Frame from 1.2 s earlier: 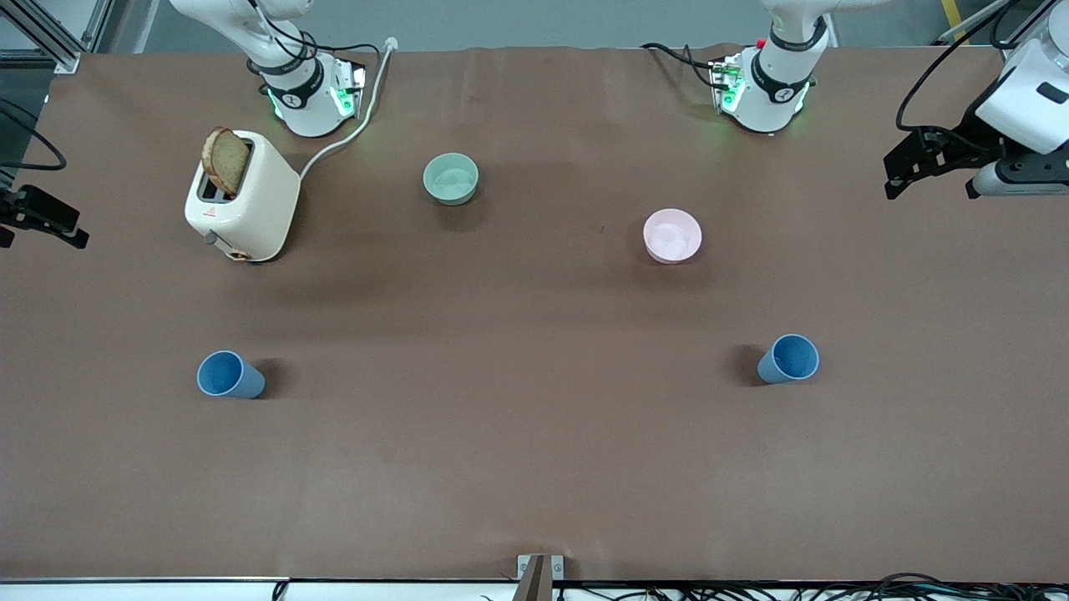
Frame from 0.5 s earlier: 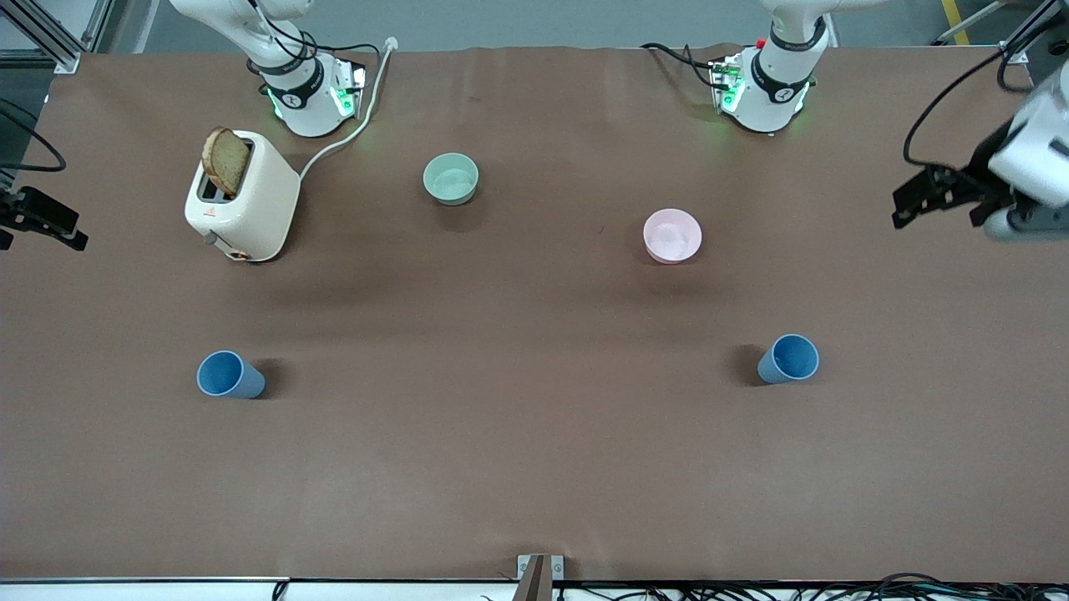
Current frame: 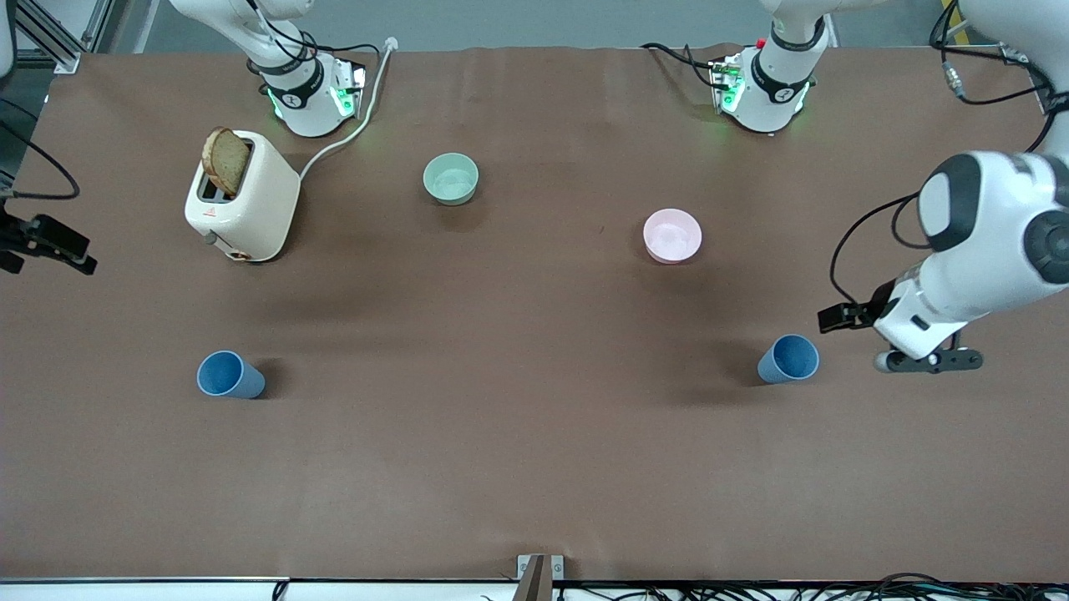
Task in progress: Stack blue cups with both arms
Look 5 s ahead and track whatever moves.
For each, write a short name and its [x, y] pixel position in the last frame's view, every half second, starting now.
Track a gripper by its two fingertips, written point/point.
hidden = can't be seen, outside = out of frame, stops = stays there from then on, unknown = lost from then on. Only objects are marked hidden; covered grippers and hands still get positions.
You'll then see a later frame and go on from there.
blue cup: [788, 359] [788, 359] [788, 359] [787, 358] [730, 337] [621, 311] [570, 314] [571, 321] stops
blue cup: [230, 376] [230, 376] [230, 376] [230, 376] [230, 376] [231, 375] [222, 367] [197, 348] [152, 296] [112, 244] [272, 270]
robot's left gripper: [823, 329]/[876, 327] [805, 343]/[844, 341] [801, 365]/[823, 364] [808, 367]/[811, 366] [774, 341]/[776, 341] [633, 304]/[635, 303] [582, 316]/[585, 315] [572, 333]/[603, 324] [738, 318]/[800, 301] [907, 240]/[989, 232] [930, 195]/[1009, 192]
robot's right gripper: [28, 268]/[94, 270] [78, 307]/[136, 309] [107, 336]/[162, 339] [145, 367]/[194, 370] [181, 377]/[222, 380] [201, 376]/[220, 377] [210, 369]/[212, 369] [175, 349]/[177, 349] [117, 292]/[119, 292] [84, 247]/[87, 247] [211, 262]/[214, 263]

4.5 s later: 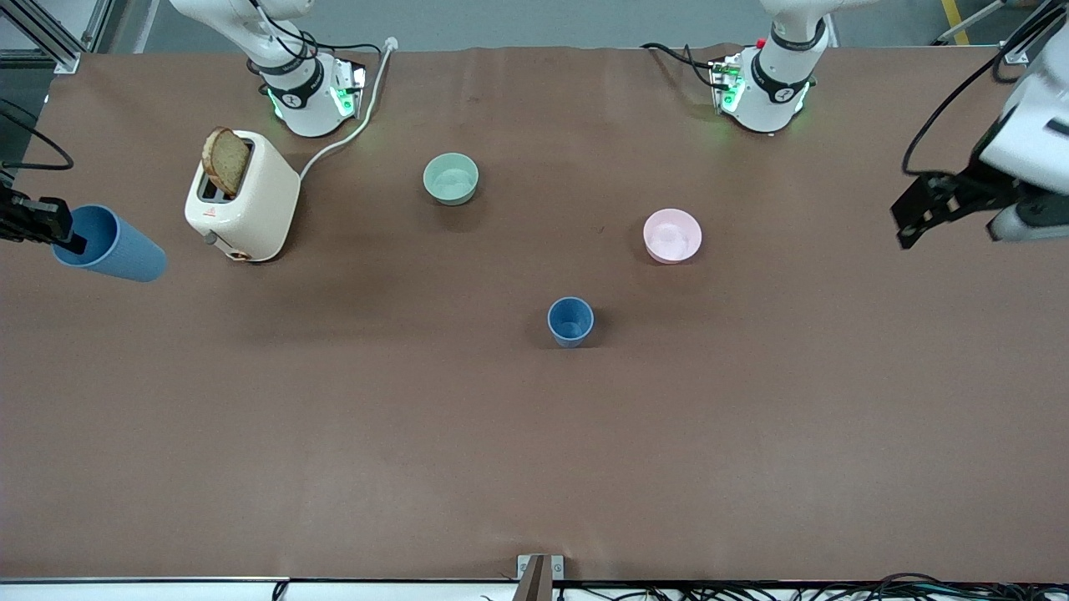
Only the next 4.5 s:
blue cup: [109, 244] [269, 269] [406, 288] [501, 297] [566, 303] [571, 307] [571, 317] stops
robot's left gripper: [905, 242]/[988, 234] [931, 195]/[1010, 192] [910, 198]/[987, 197] [909, 200]/[986, 199] [911, 200]/[987, 199] [913, 201]/[990, 200] [913, 201]/[990, 200] [916, 202]/[992, 200] [916, 202]/[993, 200] [907, 200]/[983, 199]
robot's right gripper: [84, 247]/[87, 247] [208, 262]/[211, 262] [403, 293]/[405, 293] [507, 294]/[509, 294] [546, 295]/[549, 296] [549, 300]/[552, 301] [541, 306]/[565, 311] [443, 309]/[498, 321] [285, 286]/[346, 300] [125, 235]/[192, 243]

